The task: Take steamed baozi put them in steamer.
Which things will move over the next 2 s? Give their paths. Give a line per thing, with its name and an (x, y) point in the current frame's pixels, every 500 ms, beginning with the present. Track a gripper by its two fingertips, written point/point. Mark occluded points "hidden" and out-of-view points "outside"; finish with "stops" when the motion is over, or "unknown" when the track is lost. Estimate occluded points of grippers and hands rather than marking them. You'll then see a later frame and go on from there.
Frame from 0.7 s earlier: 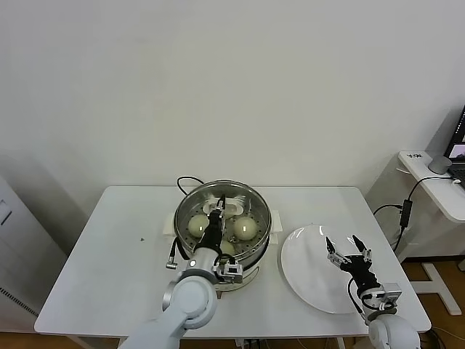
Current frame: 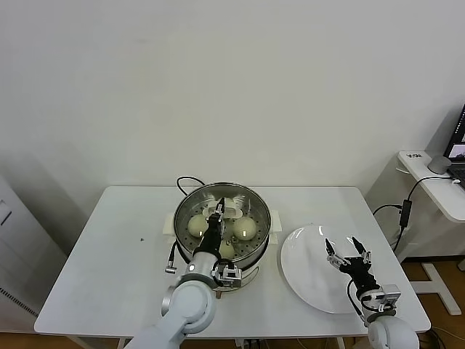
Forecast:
robot's left gripper: (221, 200)/(221, 201) (220, 199)/(226, 211) (197, 179)/(224, 201) (129, 189)/(158, 194) (116, 223)/(143, 225)

